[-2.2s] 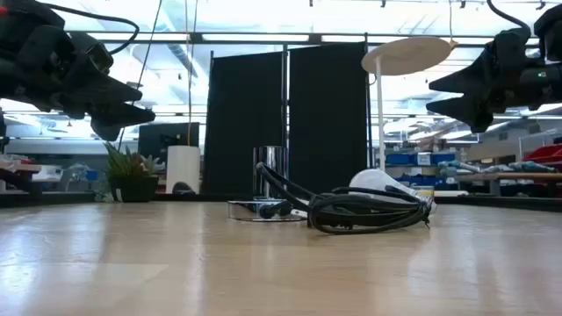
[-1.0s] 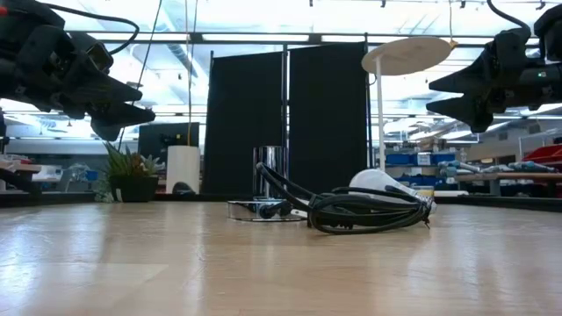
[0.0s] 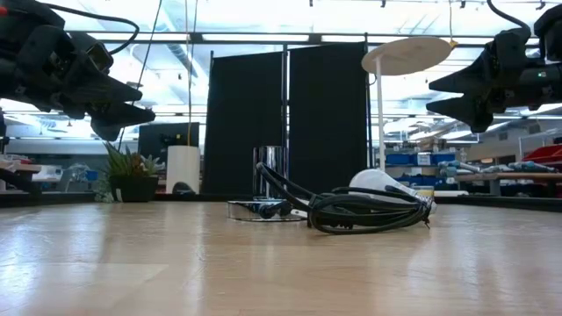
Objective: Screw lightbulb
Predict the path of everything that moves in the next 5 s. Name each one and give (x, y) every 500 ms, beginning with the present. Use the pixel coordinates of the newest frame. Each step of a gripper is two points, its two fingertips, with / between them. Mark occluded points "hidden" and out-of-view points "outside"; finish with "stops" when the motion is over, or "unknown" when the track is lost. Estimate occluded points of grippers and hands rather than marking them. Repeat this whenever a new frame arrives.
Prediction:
robot's left gripper: (153, 123)/(141, 104) (153, 123)/(141, 104) (153, 123)/(141, 104) (153, 123)/(141, 104) (159, 112)/(149, 94) (162, 89)/(152, 67) (162, 77)/(152, 50) (160, 91)/(162, 69) (163, 87)/(163, 65) (185, 106)/(189, 95) (204, 123)/(205, 108)
robot's right gripper: (427, 88)/(425, 107) (427, 88)/(425, 107) (427, 88)/(425, 107) (427, 88)/(425, 107) (427, 88)/(425, 107) (427, 81)/(424, 102) (433, 67)/(424, 94) (415, 68)/(410, 89) (398, 83)/(394, 100) (370, 94)/(370, 105) (367, 116)/(364, 125)

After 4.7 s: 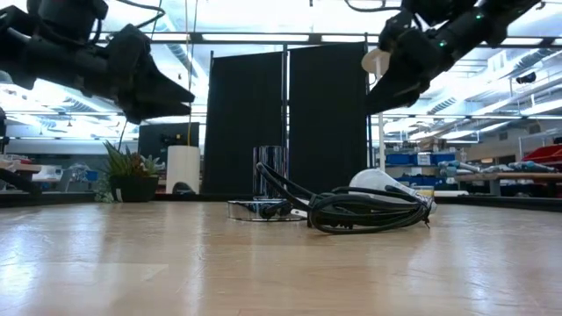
white lightbulb: (389, 195) (389, 195) (389, 195) (385, 195) (368, 194) (357, 193) (364, 192) (378, 192) (389, 192) (401, 192) (393, 192)
robot's left gripper: (193, 116)/(196, 104) (209, 120)/(211, 104) (211, 118)/(216, 102) (213, 99)/(218, 82) (213, 101)/(218, 83) (213, 96)/(218, 79) (213, 99)/(218, 83) (213, 101)/(218, 86) stops
robot's right gripper: (362, 105)/(362, 115) (384, 125)/(375, 131) (436, 174)/(428, 175) (425, 192)/(419, 188) (392, 190)/(390, 176) (376, 187)/(377, 173) (355, 182)/(364, 178) (356, 188)/(361, 184) (377, 163)/(376, 155) (402, 171)/(411, 159) (407, 190)/(412, 178)

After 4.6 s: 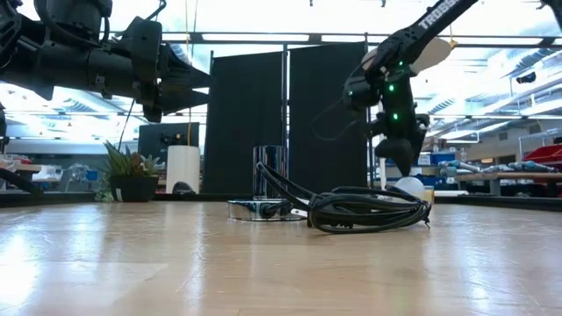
white lightbulb: (403, 192) (391, 192) (379, 192) (372, 192) (386, 192) (385, 192) (376, 189) (367, 186) (351, 136) (335, 86) (330, 72)
robot's left gripper: (213, 103)/(218, 88) (213, 103)/(218, 88) (213, 103)/(218, 87) (213, 104)/(218, 87) (214, 105)/(217, 89) (214, 102)/(217, 89) (214, 104)/(217, 91) (214, 104)/(217, 92) (256, 90)/(259, 77) (295, 86)/(304, 79) (295, 85)/(305, 77)
robot's right gripper: (406, 176)/(414, 164) (405, 189)/(408, 176) (341, 164)/(359, 161) (345, 187)/(367, 182) (352, 200)/(377, 197) (361, 202)/(386, 198) (355, 206)/(379, 201) (345, 197)/(362, 194) (335, 117)/(340, 124) (321, 91)/(326, 104) (304, 74)/(312, 92)

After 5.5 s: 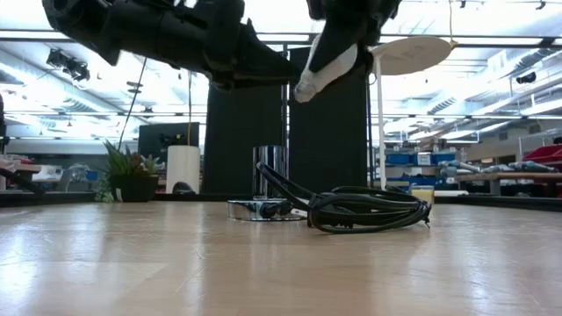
white lightbulb: (327, 66) (332, 33) (336, 31) (333, 38) (334, 46) (320, 62) (335, 74) (340, 72) (345, 71) (348, 68) (347, 64)
chrome lamp base: (269, 189) (269, 189) (269, 189) (272, 188) (282, 186) (303, 161) (328, 148) (332, 145) (337, 141) (341, 136) (344, 130)
coiled black power cord: (356, 207) (356, 207) (356, 207) (355, 207) (355, 205) (368, 204) (382, 201) (386, 201) (391, 200) (395, 200) (397, 200)
robot's left gripper: (286, 84)/(296, 77) (247, 130)/(251, 122) (244, 166)/(251, 165) (276, 193)/(288, 198) (284, 186)/(295, 189) (304, 161)/(314, 163) (326, 154)/(333, 154) (329, 150)/(337, 150) (336, 146)/(342, 144) (340, 142)/(346, 139) (337, 131)/(347, 131)
robot's right gripper: (313, 68)/(318, 86) (322, 40)/(318, 58) (325, 41)/(321, 57) (320, 50)/(317, 64) (324, 59)/(318, 74) (317, 74)/(312, 88) (335, 85)/(329, 98) (347, 92)/(340, 106) (351, 92)/(333, 102) (355, 92)/(333, 100) (334, 86)/(338, 101)

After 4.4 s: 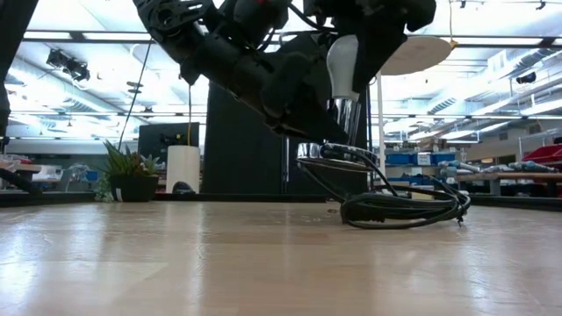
white lightbulb: (349, 69) (347, 65) (346, 60) (345, 55) (346, 65) (349, 66) (348, 65) (348, 66) (348, 66) (346, 71) (343, 78)
chrome lamp base: (341, 138) (343, 131) (346, 124) (349, 118) (345, 126) (346, 127) (345, 126) (345, 127) (344, 129) (340, 132) (336, 138)
robot's left gripper: (340, 143)/(346, 140) (338, 132)/(348, 132) (338, 127)/(348, 128) (348, 126)/(355, 122) (343, 139)/(349, 135) (345, 134)/(351, 130) (344, 135)/(350, 132) (344, 136)/(349, 134) (344, 137)/(349, 135) (337, 143)/(344, 141) (334, 144)/(342, 143)
robot's right gripper: (356, 92)/(333, 99) (338, 87)/(338, 101) (331, 84)/(342, 98) (339, 70)/(336, 87) (335, 84)/(330, 99) (328, 79)/(323, 95) (344, 78)/(318, 88) (363, 83)/(323, 89) (350, 86)/(320, 90) (338, 100)/(320, 106) (325, 105)/(325, 112)

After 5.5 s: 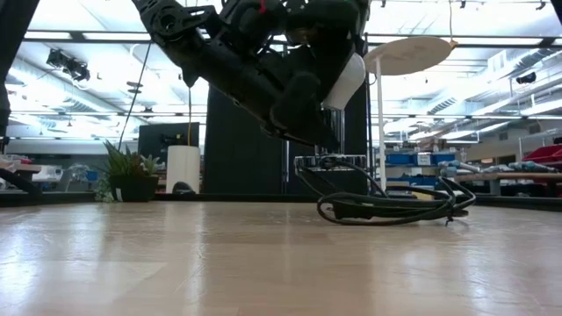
white lightbulb: (340, 84) (332, 88) (325, 96) (323, 115) (345, 179) (340, 188) (340, 188) (340, 188) (342, 187) (346, 186) (342, 177)
chrome lamp base: (331, 143) (326, 147) (316, 156) (301, 161) (285, 168) (278, 188) stops
coiled black power cord: (390, 200) (388, 201) (378, 202) (360, 202) (342, 201) (328, 203) (328, 203) (328, 203) (328, 203) (331, 202) (333, 202)
robot's left gripper: (331, 146)/(340, 145) (329, 149)/(336, 150) (312, 169)/(319, 170) (298, 163)/(304, 165) (276, 177)/(284, 181) (274, 175)/(287, 179) (268, 151)/(280, 151) (268, 136)/(282, 137) (252, 121)/(265, 118) (252, 124)/(264, 122) (252, 125)/(264, 123)
robot's right gripper: (315, 106)/(322, 114) (310, 101)/(312, 112) (301, 101)/(302, 111) (294, 92)/(296, 103) (317, 99)/(318, 109) (334, 128)/(331, 137) (313, 147)/(324, 148) (317, 163)/(335, 165) (311, 168)/(329, 168) (316, 201)/(336, 192) (322, 203)/(334, 195)

